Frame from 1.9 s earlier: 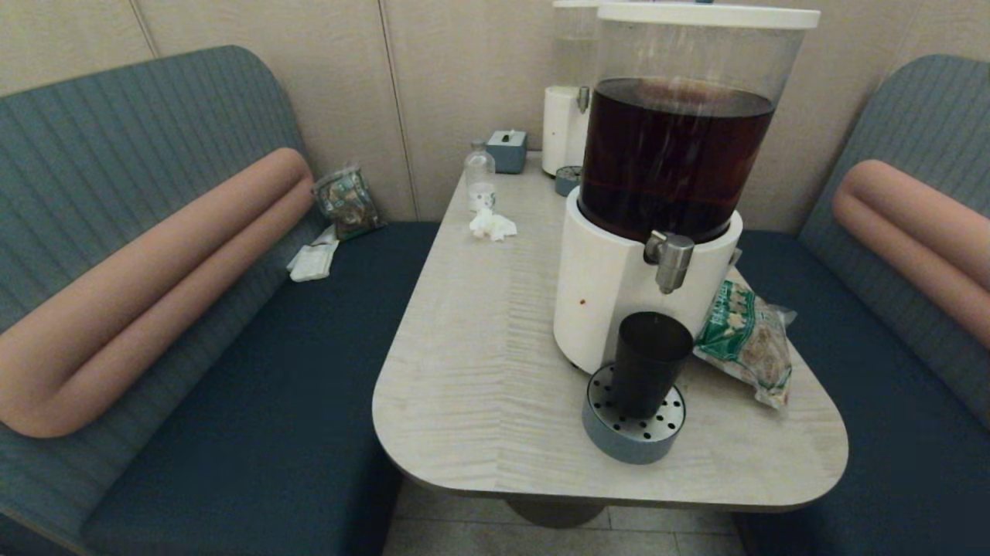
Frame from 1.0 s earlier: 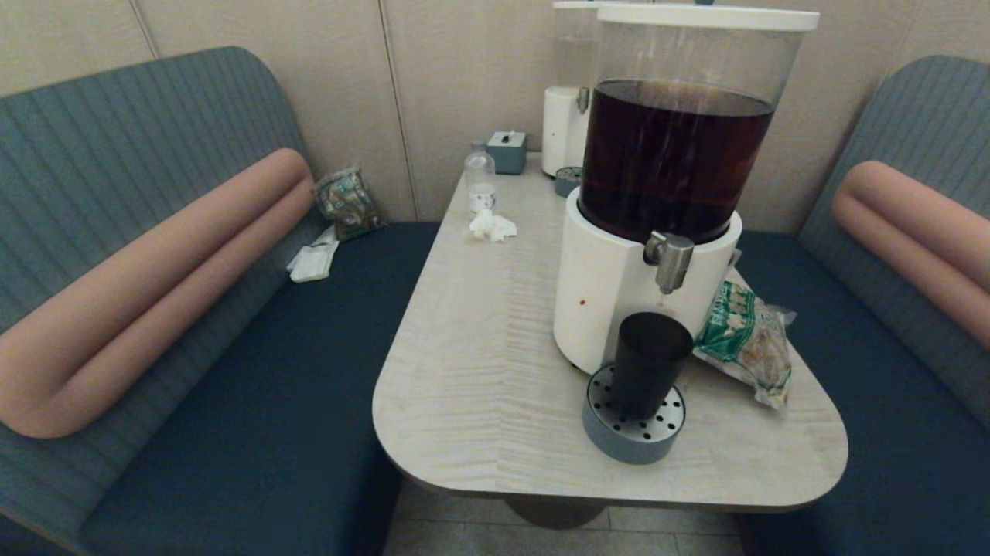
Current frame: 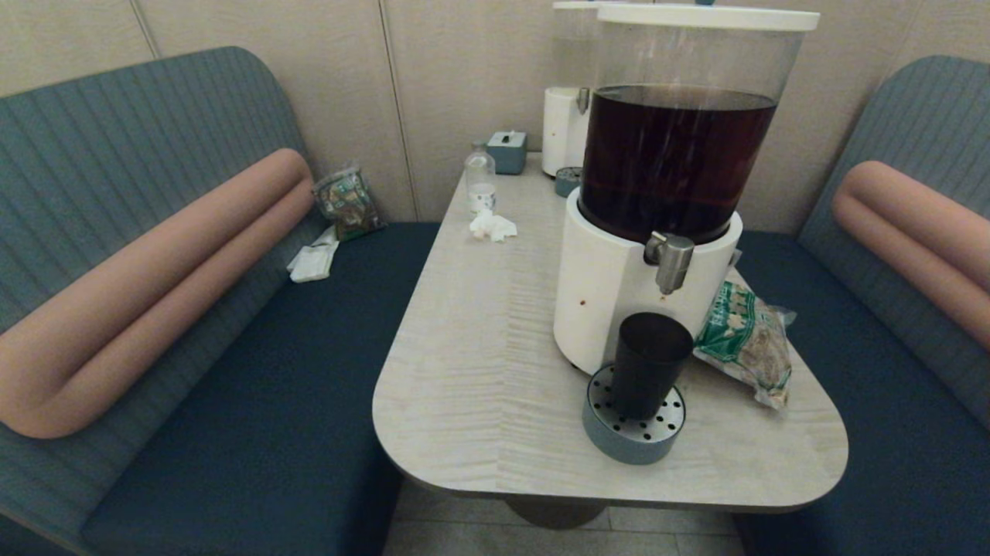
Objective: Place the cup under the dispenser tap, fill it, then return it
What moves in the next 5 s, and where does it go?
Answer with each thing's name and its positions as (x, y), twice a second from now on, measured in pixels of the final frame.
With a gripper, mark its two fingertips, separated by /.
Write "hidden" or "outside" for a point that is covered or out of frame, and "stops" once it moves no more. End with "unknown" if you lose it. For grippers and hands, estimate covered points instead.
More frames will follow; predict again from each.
robot's left gripper: outside outside outside outside outside outside (350, 151)/(350, 150) (455, 215)/(454, 213) (510, 218)/(510, 217) (560, 229)/(559, 228) (566, 260)/(567, 259)

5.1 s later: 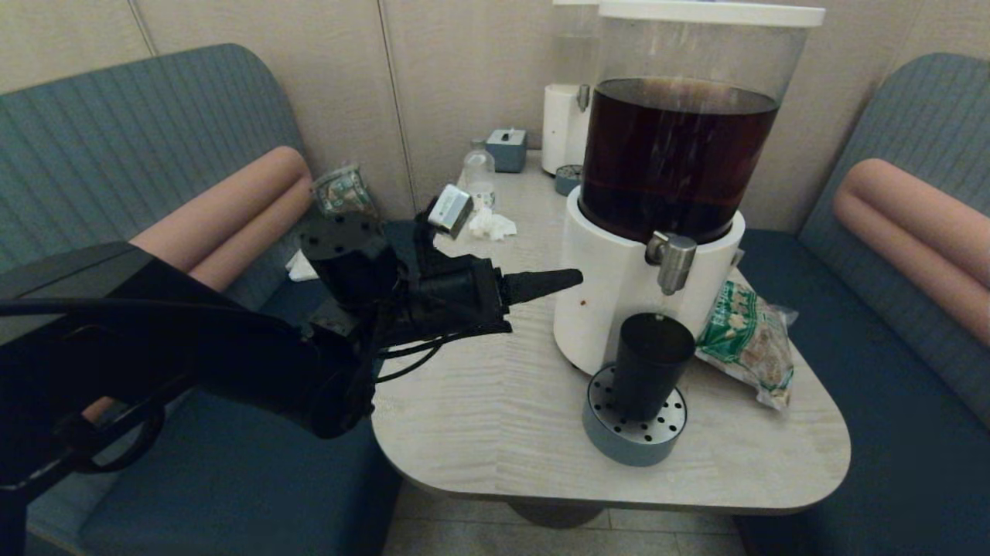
robot's left gripper: (575, 271)/(575, 271) (603, 246)/(604, 246) (617, 233)/(618, 233) (636, 238)/(636, 238) (645, 236)/(646, 236) (648, 229)/(649, 229) (653, 231)/(654, 231) (663, 228)/(664, 228) (675, 234)/(676, 234) (661, 242)/(662, 242) (601, 262)/(602, 262)

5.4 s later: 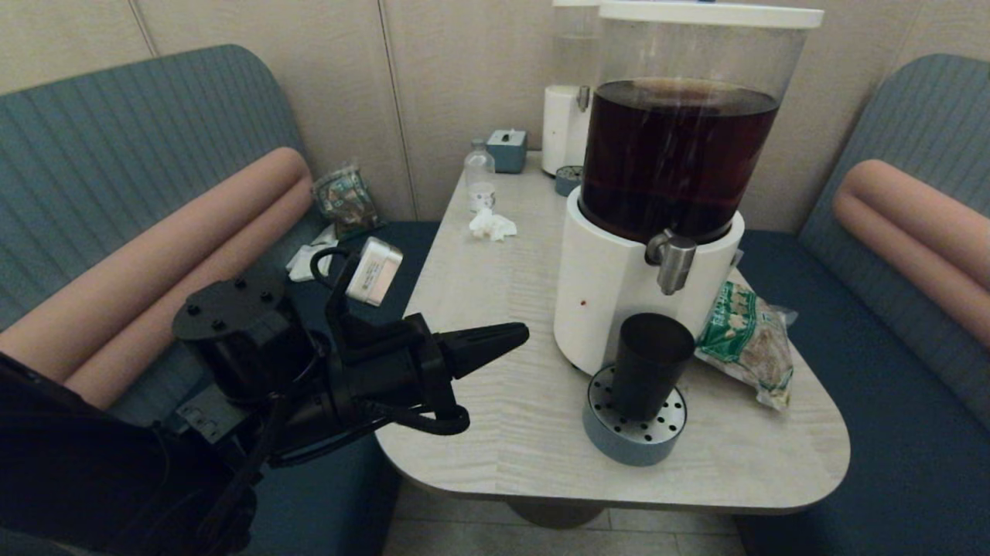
robot's left gripper: (523, 327)/(524, 328) (511, 361)/(512, 362) (508, 384)/(509, 384) (508, 391)/(509, 392) (517, 390)/(518, 391) (527, 317)/(528, 318) (519, 297)/(520, 298) (560, 415)/(560, 417) (547, 344)/(547, 346) outside outside

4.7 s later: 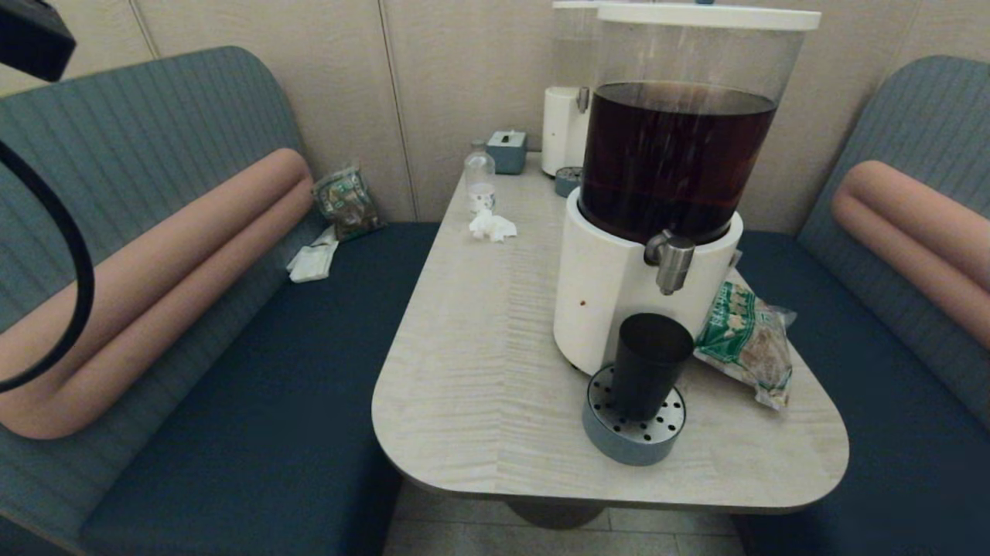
robot's left gripper: outside outside (420, 149)/(400, 100) (527, 295)/(554, 350) (570, 306)/(602, 363) (600, 321)/(637, 383) (620, 325)/(660, 388) (627, 330)/(667, 392) (633, 328)/(674, 388) (643, 329)/(672, 369) (644, 343)/(669, 378)

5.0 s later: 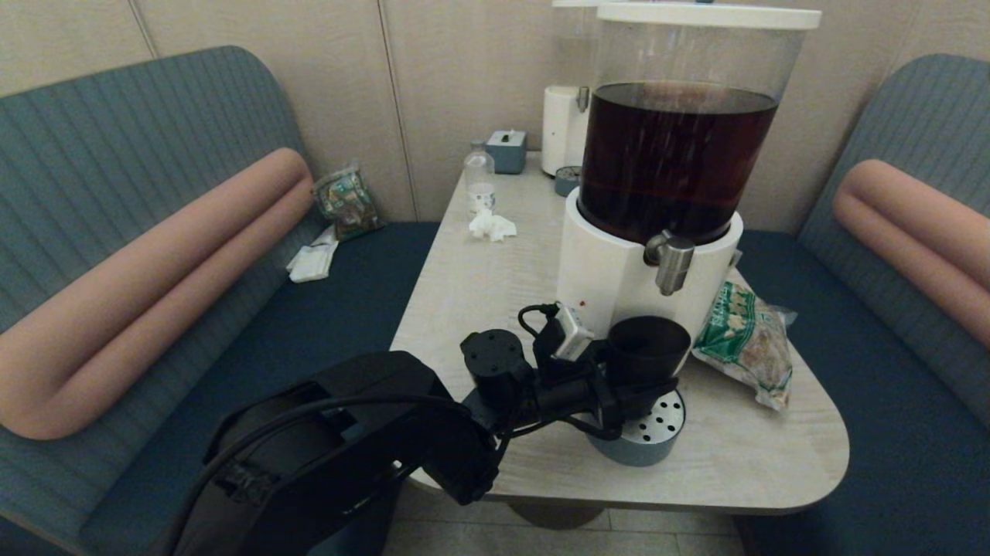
black cup: (645, 368) (606, 352) (567, 337) (511, 316) (452, 293) (454, 301) (446, 305) (433, 303) stops
robot's left gripper: (644, 343)/(669, 378) (632, 343)/(659, 378) (575, 314)/(601, 342) (482, 282)/(505, 303) (454, 272)/(476, 289) (455, 282)/(476, 297) (447, 286)/(468, 300) (436, 288)/(457, 301) stops

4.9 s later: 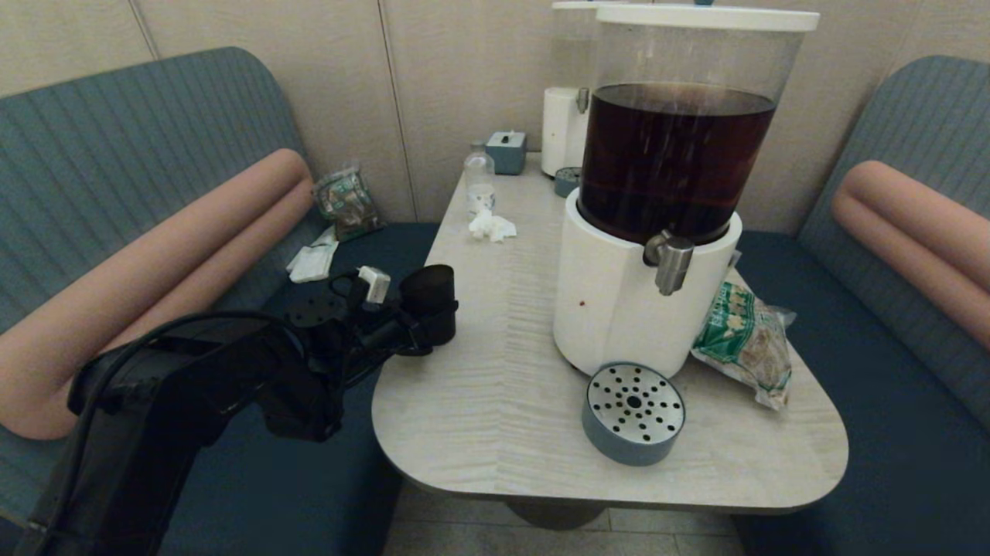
robot's left gripper: (431, 293)/(452, 305) (431, 289)/(453, 302) (441, 289)/(463, 302) (444, 290)/(475, 311) (435, 292)/(471, 315) (415, 292)/(453, 315) (405, 301)/(446, 328) (374, 302)/(404, 325) (201, 268)/(202, 269) outside outside

